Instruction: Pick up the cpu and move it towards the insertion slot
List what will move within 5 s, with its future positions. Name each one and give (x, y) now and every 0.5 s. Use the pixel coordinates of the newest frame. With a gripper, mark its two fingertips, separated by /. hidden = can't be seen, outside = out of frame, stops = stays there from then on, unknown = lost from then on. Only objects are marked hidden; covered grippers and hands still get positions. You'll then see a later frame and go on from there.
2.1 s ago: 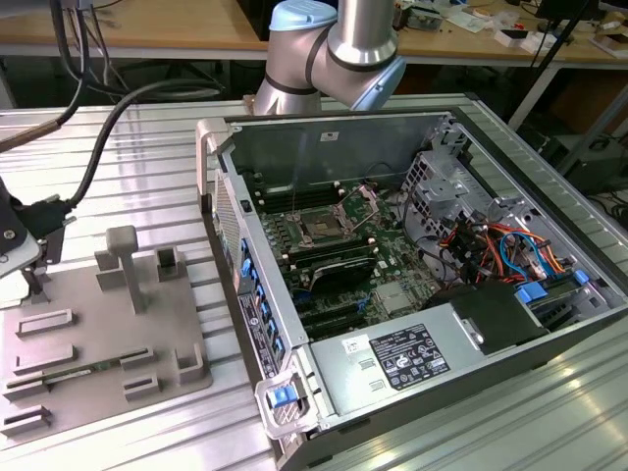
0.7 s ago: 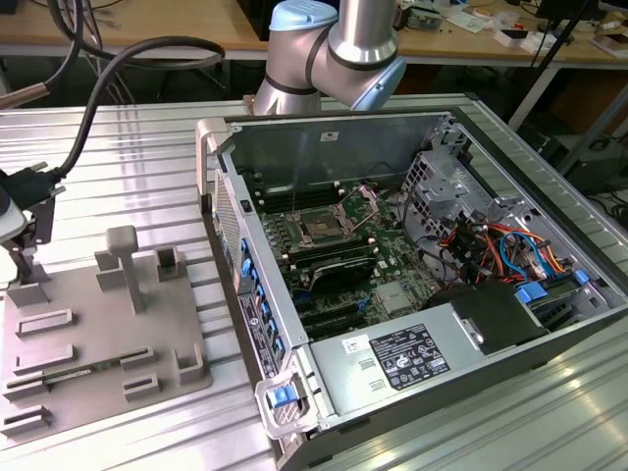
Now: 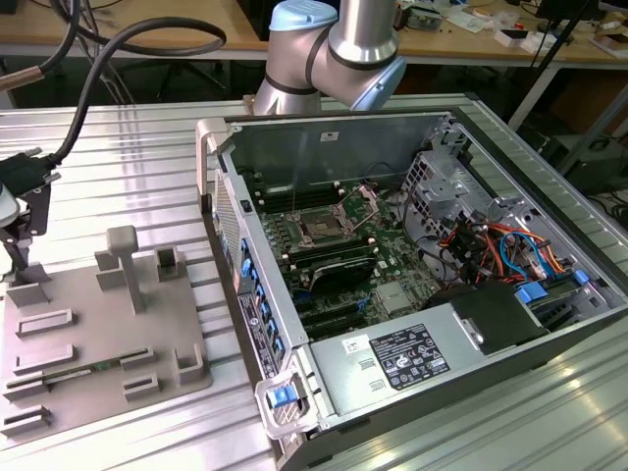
silver square CPU: (0, 264) (0, 258) (0, 255) (0, 255) (0, 252) (0, 248) hidden hidden hidden (0, 232) (0, 229)
gripper: (17, 266)/outside (13, 261)/outside (13, 260)/outside (13, 260)/outside (11, 257)/outside (8, 253)/outside (3, 245)/outside outside outside (4, 237)/outside (14, 236)/outside

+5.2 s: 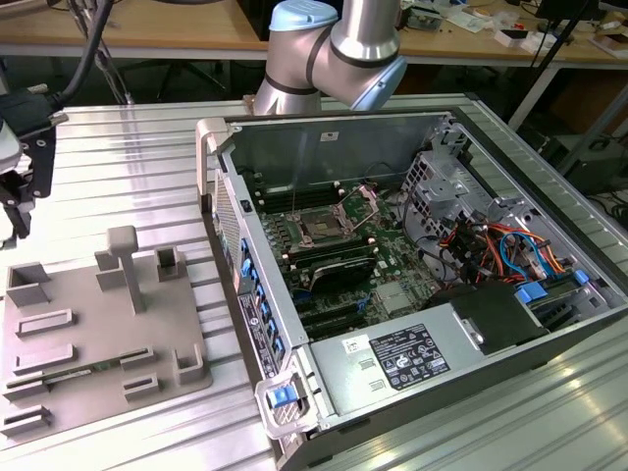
silver square CPU: (0, 229) (1, 227) (2, 225) (5, 224) (8, 222) (23, 219) (40, 216) (51, 214) (66, 213) (85, 210) (106, 208)
gripper: (20, 235)/outside (31, 233)/outside (43, 232)/outside (45, 231)/outside (43, 227)/outside (50, 226)/outside (72, 223)/(8, 231) (83, 221)/(21, 229) (96, 219)/(35, 227) (111, 217)/(52, 225) (130, 215)/(72, 222)

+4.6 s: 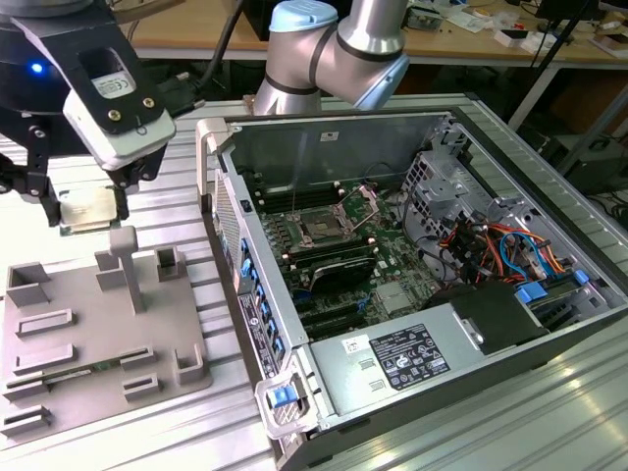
silver square CPU: (88, 210) (111, 207) (131, 204) (148, 202) (164, 200) (180, 198) (197, 195) (215, 193) (232, 191) (251, 189) (274, 186)
gripper: (117, 216)/(58, 224) (134, 214)/(77, 221) (157, 211)/(102, 218) (166, 209)/(112, 216) (184, 206)/(132, 213) (197, 204)/(147, 211) (218, 202)/(169, 208) (237, 199)/(190, 205) (253, 197)/(208, 202) (269, 194)/(226, 200) (292, 191)/(251, 197)

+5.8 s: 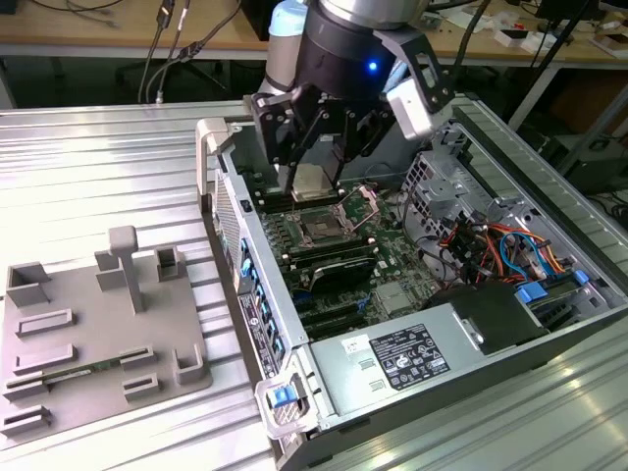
silver square CPU: (311, 182) (329, 179) (347, 177) (351, 176) (353, 176) (354, 176) (354, 175) (353, 174) (353, 171) (353, 166) (353, 161)
gripper: (325, 187)/(286, 192) (342, 184)/(304, 189) (357, 182)/(321, 187) (363, 181)/(328, 186) (364, 181)/(329, 186) (364, 181)/(330, 186) (365, 181)/(330, 185) (365, 179)/(330, 183) (362, 173)/(328, 177) (363, 169)/(329, 172) (363, 166)/(330, 169)

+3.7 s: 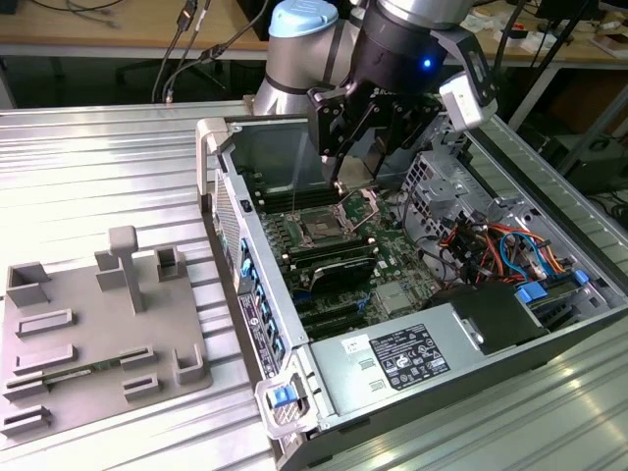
silver square CPU: (353, 174) (353, 169) (353, 164) (353, 161) (352, 160) (352, 159) (351, 158) stops
gripper: (364, 178)/(330, 182) (362, 171)/(328, 175) (364, 167)/(330, 170) (363, 166)/(330, 169) (363, 165)/(329, 168) (362, 164)/(329, 167) stops

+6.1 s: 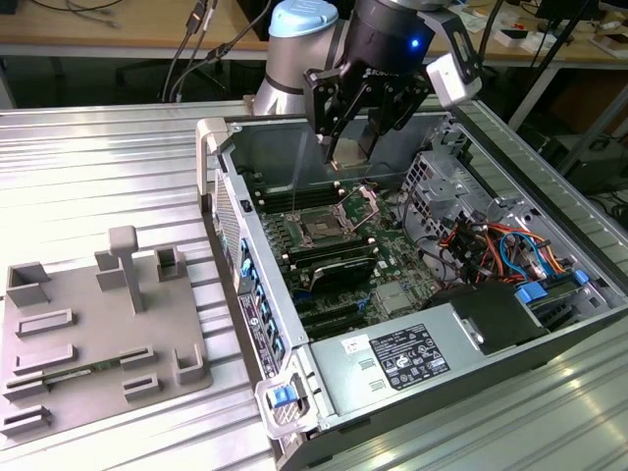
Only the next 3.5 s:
silver square CPU: (348, 152) (356, 149) (356, 147) (355, 142) (354, 134) (351, 133) (348, 132) (346, 130)
gripper: (359, 159)/(325, 162) (365, 156)/(332, 159) (367, 154)/(335, 157) (364, 147)/(333, 150) (364, 140)/(333, 142) (364, 139)/(334, 141) (363, 140)/(333, 142) (357, 136)/(328, 137)

